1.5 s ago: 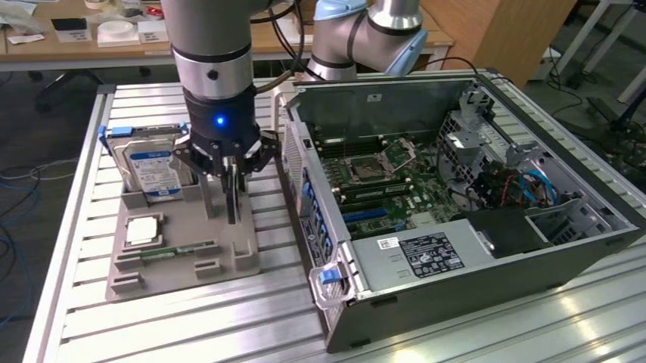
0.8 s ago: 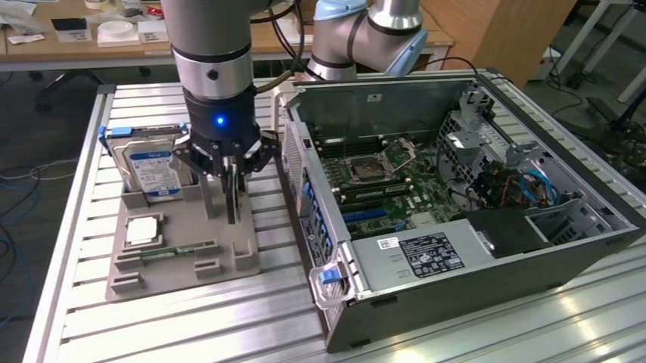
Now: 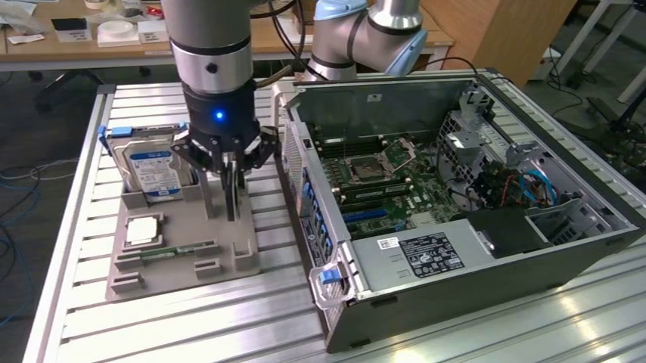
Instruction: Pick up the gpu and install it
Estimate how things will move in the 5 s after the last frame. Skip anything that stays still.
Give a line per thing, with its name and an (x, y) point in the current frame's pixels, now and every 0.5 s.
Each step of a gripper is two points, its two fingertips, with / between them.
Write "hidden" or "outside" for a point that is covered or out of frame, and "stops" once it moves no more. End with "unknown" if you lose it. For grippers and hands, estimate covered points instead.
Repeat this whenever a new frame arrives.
graphics card with black fan: (231, 188) (230, 176) (229, 165) (228, 153) (226, 139) (223, 121) (221, 103) (219, 84) (217, 66) (225, 64) (240, 64)
gripper: (240, 185)/(227, 185) (239, 176)/(226, 177) (238, 165)/(224, 165) (237, 152)/(222, 153) (235, 139)/(220, 139) (234, 125)/(218, 125) (232, 109)/(216, 110) (231, 93)/(214, 93) (229, 75)/(212, 75) (230, 74)/(213, 74) (249, 74)/(233, 74)

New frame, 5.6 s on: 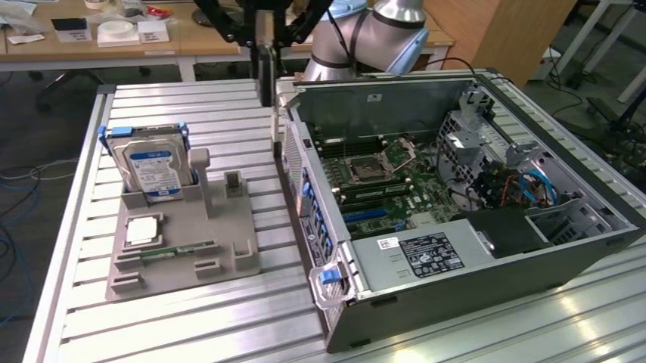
graphics card with black fan: (266, 65) (287, 67) (305, 69) (323, 71) (341, 73) (357, 74) (372, 74) (387, 74) (400, 73) (410, 69) (418, 72)
gripper: (274, 74)/(257, 74) (293, 75)/(278, 74) (312, 75)/(297, 75) (330, 76)/(315, 76) (347, 76)/(333, 76) (364, 77)/(350, 77) (380, 77)/(366, 77) (395, 78)/(382, 78) (406, 73)/(393, 72) (415, 67)/(403, 67) (423, 70)/(411, 69)

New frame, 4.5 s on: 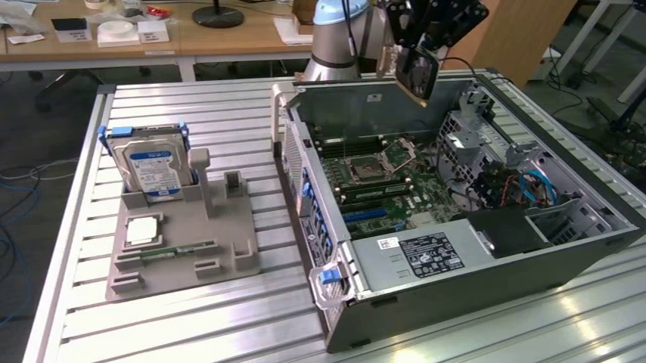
graphics card with black fan: (410, 69) (418, 72) (427, 75) (436, 78) stops
gripper: (415, 67)/(403, 67) (423, 70)/(411, 69) (432, 75)/(420, 74) (443, 77)/(431, 77) stops

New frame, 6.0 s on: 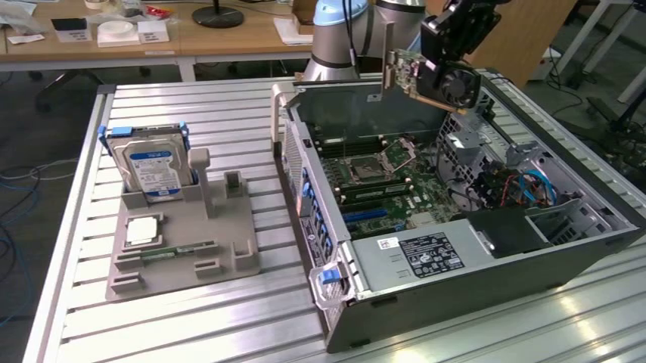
graphics card with black fan: (433, 79) (431, 79) (430, 80) (428, 81) (426, 82) (424, 86) (421, 89) (419, 94) (417, 100) (415, 104) (412, 107)
gripper: (437, 80)/(429, 82) (435, 80)/(428, 84) (434, 81)/(428, 85) (433, 81)/(428, 86) (432, 82)/(427, 87) (430, 83)/(427, 89) (428, 88)/(426, 94) (426, 94)/(424, 100) (424, 99)/(423, 105) (422, 103)/(422, 109) (419, 106)/(419, 113)

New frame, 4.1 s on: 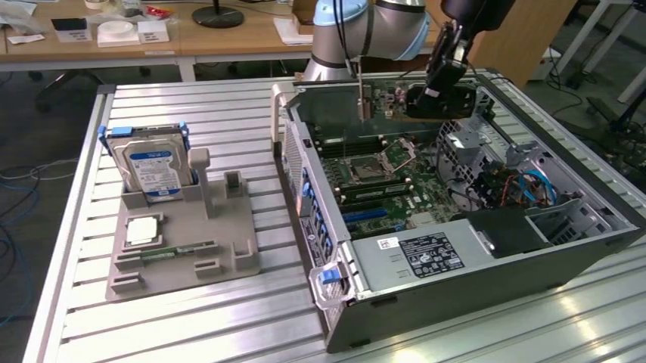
graphics card with black fan: (417, 101) (414, 104) (411, 108) (409, 112) (408, 117) (408, 123) (407, 129) (405, 135) (404, 141) (404, 150) (402, 159)
gripper: (423, 99)/(423, 106) (421, 104)/(422, 110) (417, 106)/(418, 113) (414, 109)/(415, 116) (413, 113)/(415, 120) (412, 119)/(415, 126) (412, 125)/(414, 132) (411, 132)/(414, 139) (409, 136)/(412, 143) (408, 140)/(411, 148) (409, 157)/(412, 165)

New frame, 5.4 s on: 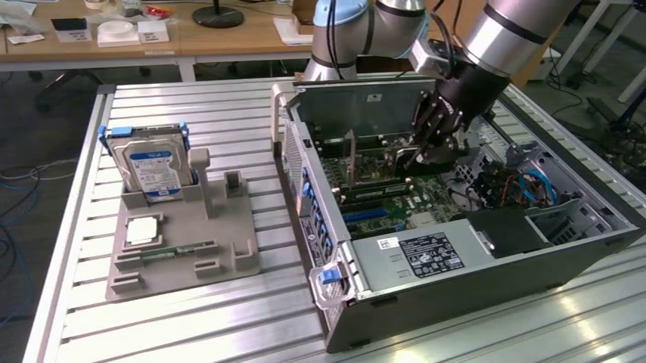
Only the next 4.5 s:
graphics card with black fan: (401, 164) (399, 167) (398, 169) (397, 172) (395, 175) (394, 177) (391, 179) (389, 181) stops
gripper: (408, 160)/(411, 169) (405, 163)/(409, 171) (405, 163)/(409, 172) (404, 166)/(408, 174) (402, 170)/(406, 179) (402, 171)/(406, 180) (397, 174)/(402, 183) (394, 178)/(399, 187) stops

